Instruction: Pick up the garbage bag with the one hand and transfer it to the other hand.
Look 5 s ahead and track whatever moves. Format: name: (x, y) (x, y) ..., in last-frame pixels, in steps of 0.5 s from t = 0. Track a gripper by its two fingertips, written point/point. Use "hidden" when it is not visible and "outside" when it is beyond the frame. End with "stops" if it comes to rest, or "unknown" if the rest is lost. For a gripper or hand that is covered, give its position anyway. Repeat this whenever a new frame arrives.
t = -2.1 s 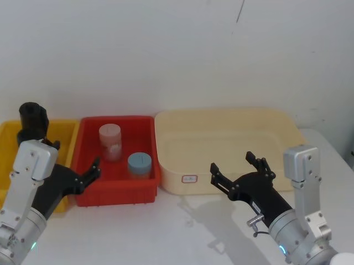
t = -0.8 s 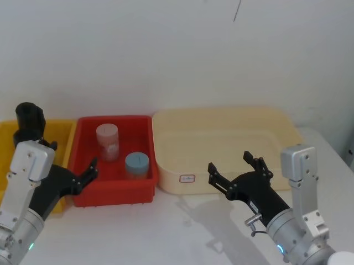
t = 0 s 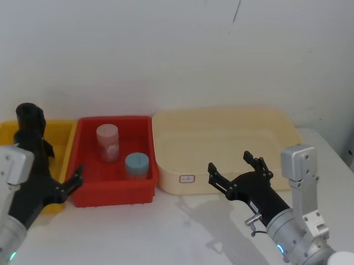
black garbage bag roll: (33, 162) (33, 162) (33, 162) (33, 162) (32, 161) (32, 159) (31, 151) (35, 116) (55, 93) (91, 89) (120, 89)
left gripper: (38, 153)/(81, 167) (20, 163)/(61, 172) (8, 155)/(50, 163) (2, 145)/(44, 154) (7, 141)/(44, 148) (14, 139)/(43, 146) (14, 130)/(43, 138) (17, 94)/(43, 104) (36, 71)/(60, 84) (72, 65)/(93, 79) (102, 65)/(122, 78)
right gripper: (211, 165)/(246, 153) (211, 165)/(246, 153) (211, 165)/(246, 153) (211, 165)/(246, 153) (211, 165)/(246, 153) (213, 165)/(249, 154) (213, 165)/(249, 154) (213, 165)/(249, 154) (208, 162)/(243, 149) (191, 158)/(225, 140) (176, 152)/(209, 133)

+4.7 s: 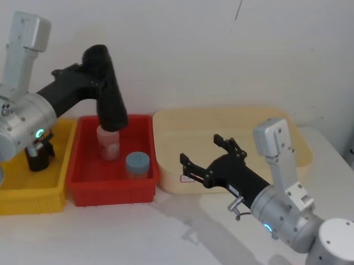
black garbage bag roll: (106, 88) (130, 89) (138, 92) (147, 95) (155, 98) (157, 102) (158, 102) (160, 103) stops
left gripper: (87, 65)/(108, 78) (112, 65)/(132, 78) (121, 67)/(141, 80) (130, 70)/(149, 83) (139, 72)/(158, 85) (141, 75)/(160, 88) (143, 76)/(161, 89) stops
right gripper: (183, 156)/(216, 137) (172, 149)/(205, 131) (165, 145)/(197, 125) (158, 141)/(190, 119) (152, 137)/(183, 114) (145, 137)/(175, 117) (147, 134)/(177, 115) (151, 129)/(181, 113) (150, 128)/(181, 114) (150, 127)/(176, 116) (153, 127)/(173, 117)

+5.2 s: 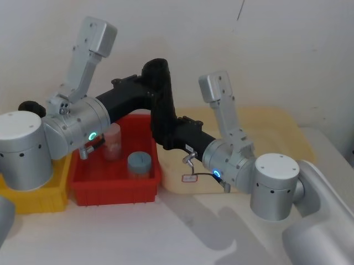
black garbage bag roll: (161, 103) (165, 105) (179, 134) (194, 154) (191, 156) (187, 156) stops
left gripper: (145, 77)/(164, 89) (138, 76)/(168, 88) (123, 74)/(158, 85) (99, 72)/(135, 81) (81, 70)/(119, 78) (75, 70)/(113, 78) stops
right gripper: (153, 126)/(173, 118) (157, 121)/(178, 115) (176, 121)/(196, 117) (205, 118)/(224, 116) (223, 112)/(246, 111) (216, 113)/(243, 111) (197, 119)/(227, 114) (178, 125)/(211, 117) (165, 130)/(199, 119) (154, 138)/(188, 124) (145, 149)/(177, 132)

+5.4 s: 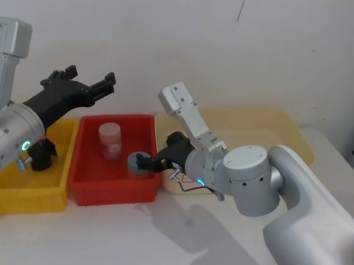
toothpick jar with blue lid: (138, 169) (138, 169) (138, 169) (138, 169) (138, 169) (138, 169) (136, 169) (136, 168) (140, 149) (172, 111) (220, 139)
right gripper: (138, 158)/(169, 139) (128, 162)/(159, 141) (122, 165)/(153, 144) (116, 169)/(147, 147) (115, 170)/(146, 149) (117, 170)/(145, 151) (121, 168)/(142, 153) (121, 167)/(142, 152) (128, 142)/(151, 130) (164, 99)/(189, 95) (201, 89)/(230, 90)

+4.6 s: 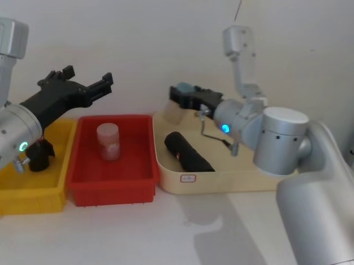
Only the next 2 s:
toothpick jar with blue lid: (179, 104) (230, 148) (243, 144) (247, 140) (248, 142)
left gripper: (71, 70)/(110, 77) (74, 70)/(112, 77) (74, 72)/(112, 80) (78, 89)/(114, 96) (84, 100)/(118, 105)
right gripper: (171, 91)/(196, 88) (208, 88)/(239, 91) (213, 94)/(247, 96) (201, 106)/(234, 106) (184, 123)/(216, 116)

